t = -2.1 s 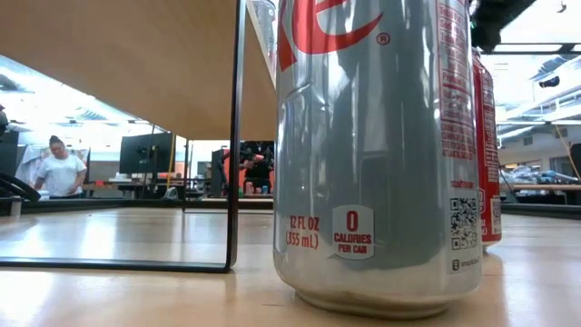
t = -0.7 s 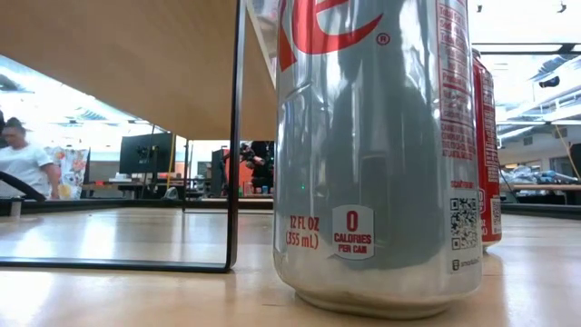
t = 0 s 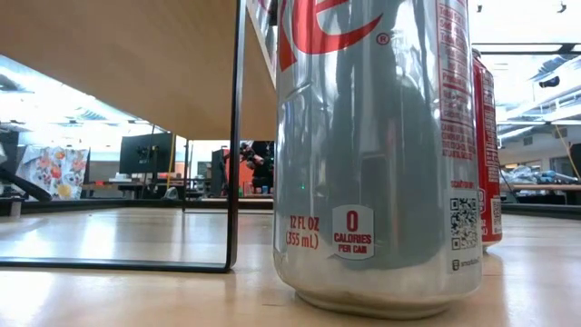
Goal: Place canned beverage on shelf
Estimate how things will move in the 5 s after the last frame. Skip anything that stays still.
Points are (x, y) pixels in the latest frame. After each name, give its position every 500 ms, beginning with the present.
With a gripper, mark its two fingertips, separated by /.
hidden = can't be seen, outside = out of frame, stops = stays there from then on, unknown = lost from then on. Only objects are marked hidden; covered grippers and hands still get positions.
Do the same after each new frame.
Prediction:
silver soda can: (271, 14) (272, 14) (272, 15) (272, 16) (272, 16) (272, 16) hidden hidden hidden hidden (259, 36)

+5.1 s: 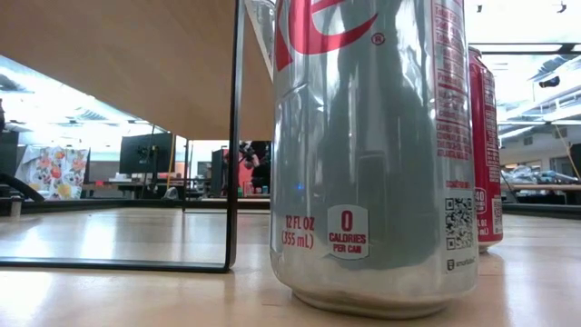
gripper: outside outside outside outside outside (257, 16)/(265, 40) (261, 32)/(272, 56) (260, 36)/(271, 56) (258, 33)/(269, 55) (269, 53)/(281, 57) (269, 53)/(280, 57)

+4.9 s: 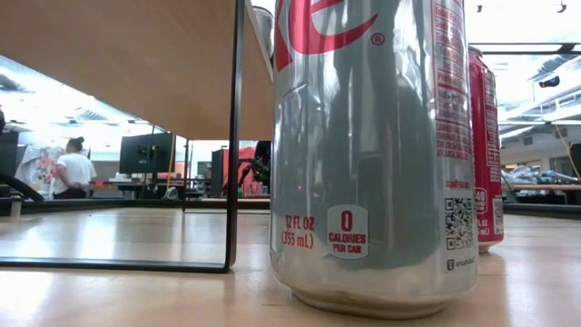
gripper: (270, 56)/(281, 58) (264, 40)/(275, 55) outside outside outside outside outside outside (476, 40)/(452, 29) outside outside

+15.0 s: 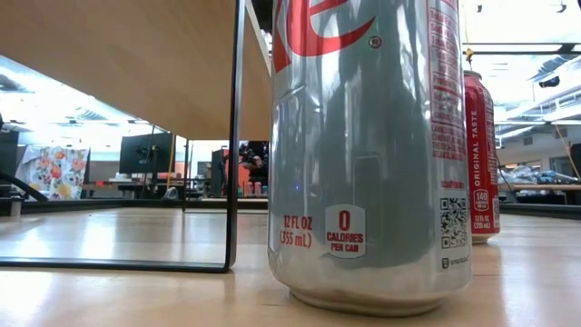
gripper: (254, 23)/(281, 27) outside outside (254, 11)/(281, 14) (252, 27)/(277, 32) (250, 36)/(274, 41) (250, 41)/(274, 45) (251, 30)/(275, 35) (251, 20)/(276, 24) (252, 9)/(277, 13) outside

